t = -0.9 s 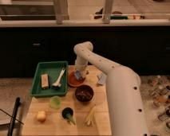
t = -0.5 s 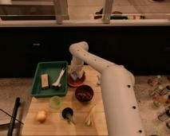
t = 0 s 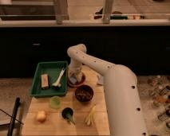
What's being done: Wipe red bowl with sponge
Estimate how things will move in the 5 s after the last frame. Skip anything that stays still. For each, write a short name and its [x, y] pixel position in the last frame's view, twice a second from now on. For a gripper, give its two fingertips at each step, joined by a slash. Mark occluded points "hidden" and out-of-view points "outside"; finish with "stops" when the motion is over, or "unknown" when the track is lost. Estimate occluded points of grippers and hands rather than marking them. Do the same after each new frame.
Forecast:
blue sponge: [74, 80] [76, 81] [75, 78] [74, 76] [75, 76] [77, 77] [77, 77] [74, 76] [71, 77] [75, 79] [78, 79]
robot's right gripper: [75, 80]/[74, 80] [78, 81]/[77, 81] [80, 77]/[79, 76] [77, 75]/[76, 75] [73, 79]/[72, 79] [77, 81]/[76, 81] [79, 77]/[79, 77] [76, 74]/[75, 74] [73, 77]/[72, 77] [75, 81]/[74, 81] [80, 80]/[79, 79]

